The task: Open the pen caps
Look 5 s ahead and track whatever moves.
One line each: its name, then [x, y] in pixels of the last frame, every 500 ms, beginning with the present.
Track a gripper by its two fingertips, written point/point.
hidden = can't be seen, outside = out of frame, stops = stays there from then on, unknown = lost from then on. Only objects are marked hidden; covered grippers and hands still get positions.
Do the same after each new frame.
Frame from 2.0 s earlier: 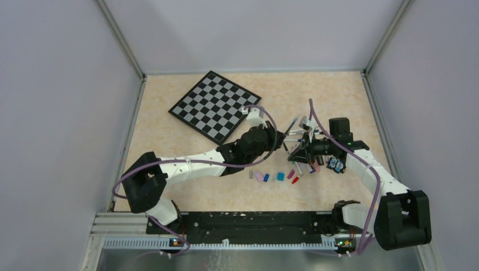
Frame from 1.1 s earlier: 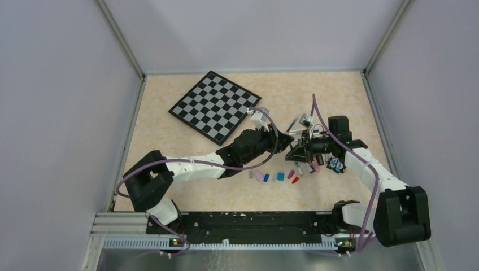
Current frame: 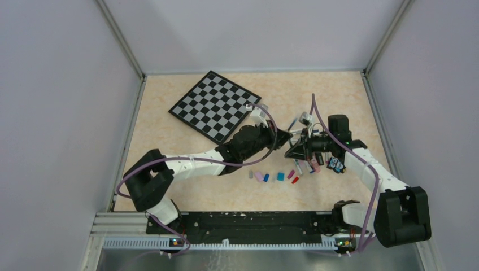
dark green pen: [290, 146] [287, 148] [276, 151] [259, 144] [251, 143] stops
robot's left gripper: [290, 133]/[290, 133] [254, 72]/[254, 72] [237, 132]/[237, 132] [222, 160]/[222, 160] [214, 165]/[215, 165] [208, 166]/[216, 163] [213, 163]/[228, 159] [216, 162]/[230, 160] [215, 165]/[229, 163] stops
robot's right gripper: [285, 155]/[285, 154] [283, 155]/[283, 155] [268, 155]/[268, 154] [252, 144]/[253, 143] [250, 143]/[253, 141] [251, 138]/[255, 134] [281, 139]/[286, 130] [315, 123]/[325, 120] [304, 135]/[309, 126] [286, 140]/[286, 135] [289, 142]/[289, 138]

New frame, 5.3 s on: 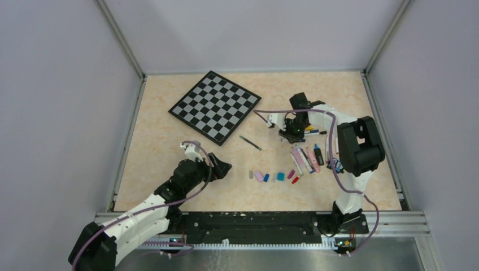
white marker: [293, 140] [293, 140] [291, 137] [289, 134] [286, 132] [284, 131] [283, 131] [281, 134] [278, 141] stops
dark blue marker cap: [302, 140] [301, 140] hidden hidden [286, 143] [285, 142] [284, 142] hidden hidden hidden hidden
robot's left gripper: [216, 167]/[230, 165] [216, 167]/[230, 165] [218, 168]/[231, 165] [228, 164]/[238, 166] [255, 150]/[263, 155] [276, 138]/[284, 141] [284, 140]/[287, 141] [288, 143]/[288, 143] [278, 151]/[278, 151] [278, 161]/[278, 161] [278, 162]/[278, 162]
robot's right gripper: [290, 143]/[290, 139] [289, 142]/[289, 141] [290, 139]/[290, 138] [284, 130]/[285, 129] [285, 130]/[285, 130] [284, 127]/[284, 127] [282, 129]/[282, 129] [282, 130]/[282, 130] [281, 149]/[281, 141] [276, 155]/[275, 148] [274, 151]/[274, 151]

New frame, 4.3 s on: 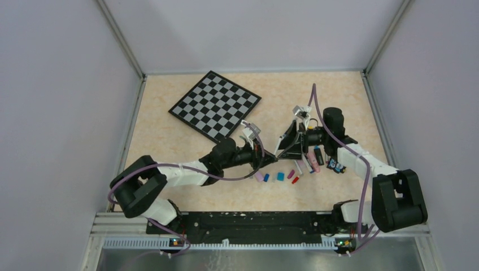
white marker: [278, 146] [281, 144] [283, 141] stops
robot's left gripper: [277, 158]/[277, 158] [278, 161]/[278, 161] [282, 161]/[282, 161] [271, 198]/[271, 198] [245, 167]/[245, 167] [217, 174]/[217, 174] [208, 172]/[208, 172] [214, 164]/[214, 164] [223, 157]/[223, 157] [220, 161]/[220, 161] [217, 162]/[218, 161]
robot's right gripper: [277, 156]/[275, 148] [274, 152]/[274, 151] [280, 146]/[280, 146] [285, 137]/[285, 136] stops

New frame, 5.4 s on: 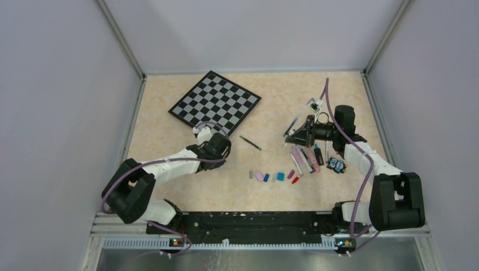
white marker: [287, 141] [287, 141] [285, 142] [280, 146] [278, 148] [278, 149] [276, 154] [277, 161] [277, 166] [279, 170] [271, 160]
robot's left gripper: [216, 162]/[218, 161] [215, 161]/[220, 159] [236, 158]/[248, 159] [267, 151]/[275, 158] [280, 154]/[282, 155] [281, 158]/[281, 158] [269, 168]/[269, 168] [272, 176]/[272, 176] [274, 177]/[274, 177] [275, 178]/[276, 178] [258, 156]/[265, 167]
robot's right gripper: [286, 139]/[286, 138] [286, 139]/[286, 139] [284, 138]/[284, 138] [276, 147]/[276, 147] [274, 149]/[274, 148] [275, 151]/[276, 147] [282, 163]/[281, 150] [286, 172]/[281, 156] [279, 174]/[274, 167] [276, 172]/[276, 171] [274, 169]/[274, 168]

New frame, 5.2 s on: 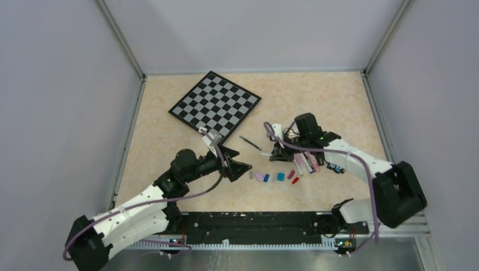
dark green pen: [251, 143] [251, 143] [250, 144] [247, 146] [243, 151] [240, 156] [235, 161] [232, 166] [228, 170] stops
white marker: [267, 154] [259, 136] [256, 140] [252, 146] [249, 149] [246, 152] [243, 155] [240, 158] [237, 162] [231, 165] hidden
light blue pen: [290, 127] hidden [290, 127] [290, 127] [290, 127] [290, 127] [287, 127] [281, 130] [274, 134] [273, 135] [271, 138]
robot's left gripper: [240, 153]/[251, 164] [221, 157]/[235, 165] [221, 159]/[235, 166] [224, 160]/[238, 166] [226, 163]/[240, 168] [226, 164]/[240, 167] [224, 165]/[238, 167] [222, 165]/[237, 166] [219, 168]/[234, 168] stops
robot's right gripper: [270, 158]/[270, 157] [259, 139]/[259, 138] [256, 141]/[259, 139] [262, 139]/[265, 135] [291, 126]/[296, 123] [288, 125]/[297, 125] [287, 122]/[293, 122] [273, 127]/[275, 127] [266, 131]/[270, 130] [267, 136]/[271, 134] [270, 137]/[271, 137]

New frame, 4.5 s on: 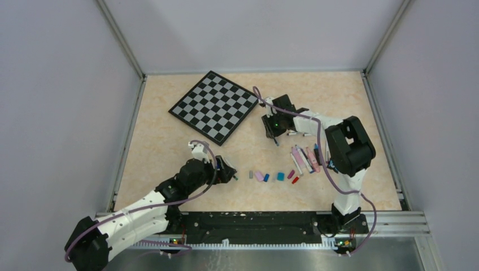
light blue pen: [273, 135] [271, 139] [268, 142] [265, 147] [261, 153] [261, 153] [261, 151] [260, 151] [257, 154] [241, 166] [239, 171]
robot's left gripper: [219, 171]/[234, 170] [221, 169]/[236, 168] [231, 160]/[242, 161] [238, 142]/[247, 139] [245, 138]/[248, 135] [251, 141]/[251, 141] [253, 139]/[253, 139] [216, 101]/[216, 101] [224, 135]/[224, 135] [216, 166]/[216, 166] [215, 186]/[215, 186]
robot's right gripper: [267, 136]/[271, 134] [270, 137]/[271, 137] [268, 140]/[268, 140] [263, 147]/[264, 147] [259, 152]/[259, 152] [260, 153]/[260, 153] [259, 155]/[259, 155] [258, 155]/[258, 155] [253, 156]/[253, 155] [243, 158]/[245, 156] [243, 159]/[245, 157]

